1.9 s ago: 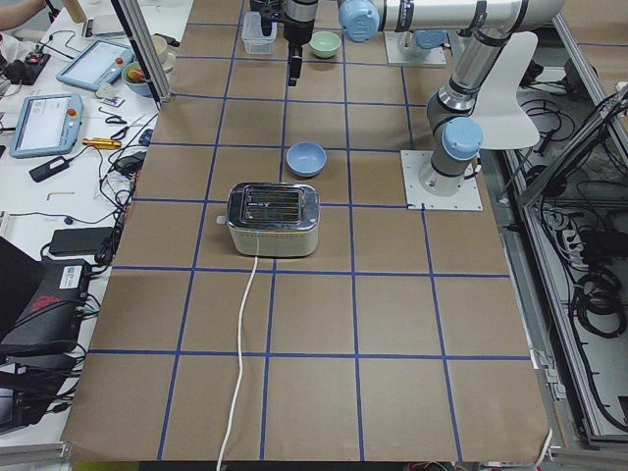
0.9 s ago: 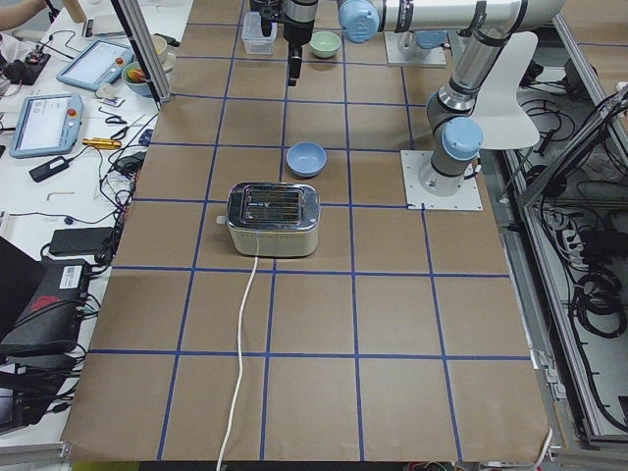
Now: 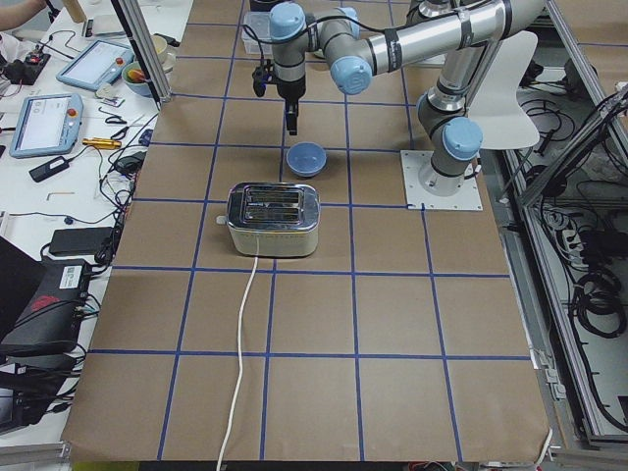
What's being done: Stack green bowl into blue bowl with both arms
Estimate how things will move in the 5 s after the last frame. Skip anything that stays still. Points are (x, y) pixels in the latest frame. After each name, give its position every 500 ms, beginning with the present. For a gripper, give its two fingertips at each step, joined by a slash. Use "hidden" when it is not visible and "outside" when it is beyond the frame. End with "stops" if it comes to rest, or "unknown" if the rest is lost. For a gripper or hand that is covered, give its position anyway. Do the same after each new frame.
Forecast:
blue bowl: (306, 159) (306, 159) (306, 159) (303, 154) (297, 144) (291, 125) (285, 106) (281, 92) stops
robot's left gripper: (293, 131)/(295, 109) (296, 173)/(297, 151) (302, 184)/(302, 163) (306, 177)/(306, 169) (299, 159)/(299, 158) (283, 115)/(283, 114) (286, 105)/(285, 104) (287, 105)/(285, 95) (275, 113)/(274, 92) (283, 100)/(283, 79) (298, 81)/(298, 60)
robot's right gripper: outside outside outside outside outside outside outside outside (323, 27)/(322, 14) (332, 55)/(331, 42) (332, 60)/(331, 51)

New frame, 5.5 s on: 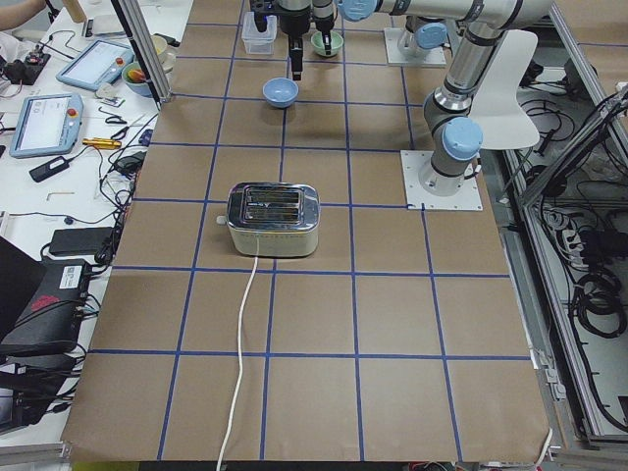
green bowl: (327, 43) (310, 55) (293, 67) (282, 77) (282, 82) (281, 87) stops
robot's right gripper: (331, 54)/(331, 53) (309, 49)/(309, 48) (287, 76)/(287, 75) (284, 90)/(285, 89) (285, 96)/(285, 94) (285, 101)/(285, 94) (286, 77)/(286, 61) (299, 16)/(298, 1) outside outside outside

